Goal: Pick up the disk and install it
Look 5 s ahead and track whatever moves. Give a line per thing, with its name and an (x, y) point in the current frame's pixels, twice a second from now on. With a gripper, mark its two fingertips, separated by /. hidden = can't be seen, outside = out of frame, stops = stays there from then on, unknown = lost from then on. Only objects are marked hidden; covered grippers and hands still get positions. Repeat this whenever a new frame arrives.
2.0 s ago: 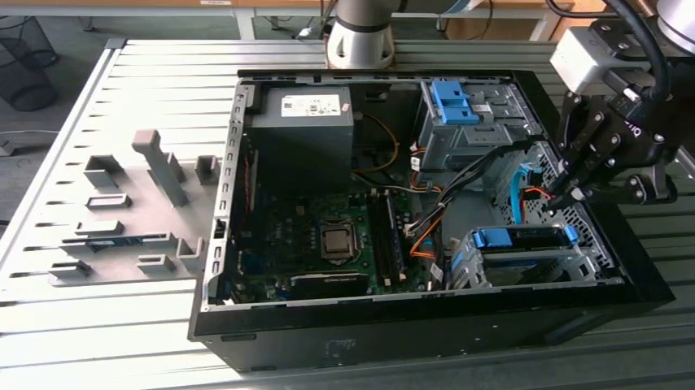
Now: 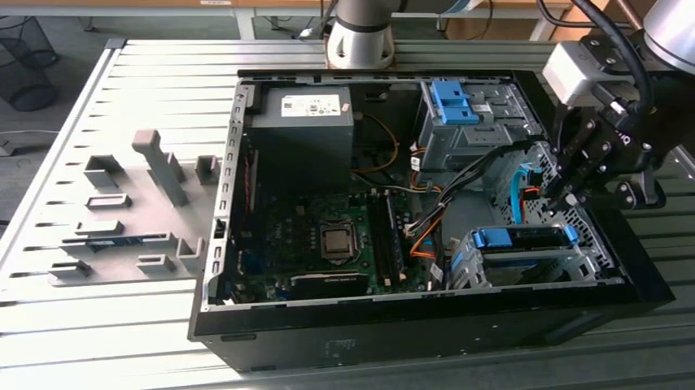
gripper: (556, 192)/(562, 203) (555, 193)/(561, 204) (554, 194)/(560, 204) (555, 197)/(558, 202) (554, 197)/(556, 202) (547, 199)/(550, 203) (546, 201)/(548, 205) (546, 201)/(548, 206) (545, 202)/(548, 206) stops

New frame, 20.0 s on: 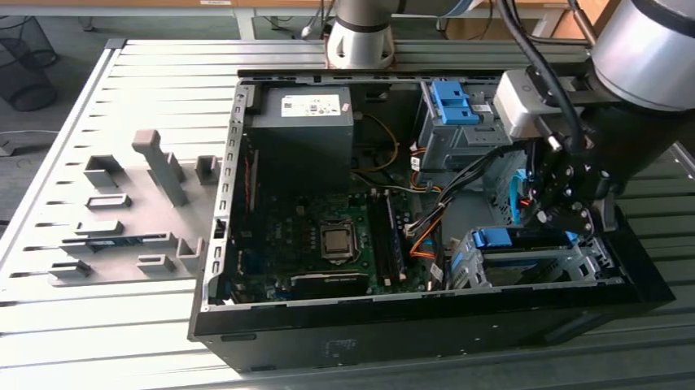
gripper: (536, 216)/(537, 217) (539, 212)/(539, 213) (526, 213)/(527, 214) (526, 210)/(526, 211) (532, 202)/(532, 203) (535, 195)/(535, 196) (534, 191)/(534, 192) (534, 184)/(534, 185) (532, 179)/(532, 179) (530, 175)/(530, 175) (526, 166)/(531, 176)

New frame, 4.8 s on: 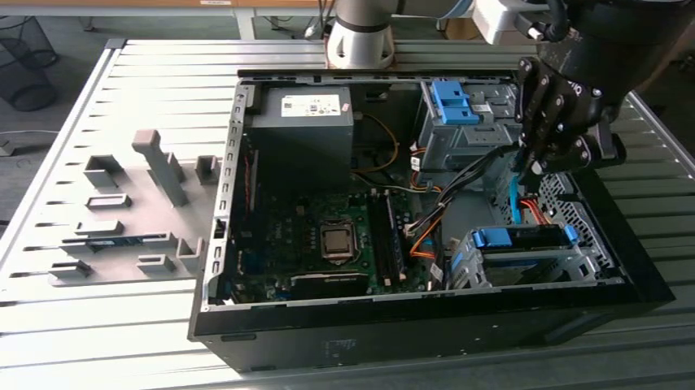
gripper: (527, 170)/(530, 175) (526, 166)/(531, 176) (526, 168)/(531, 178) (524, 167)/(530, 176) (526, 170)/(531, 180) (526, 174)/(532, 184) (528, 178)/(534, 187) (531, 183)/(537, 192) (535, 191)/(538, 195) stops

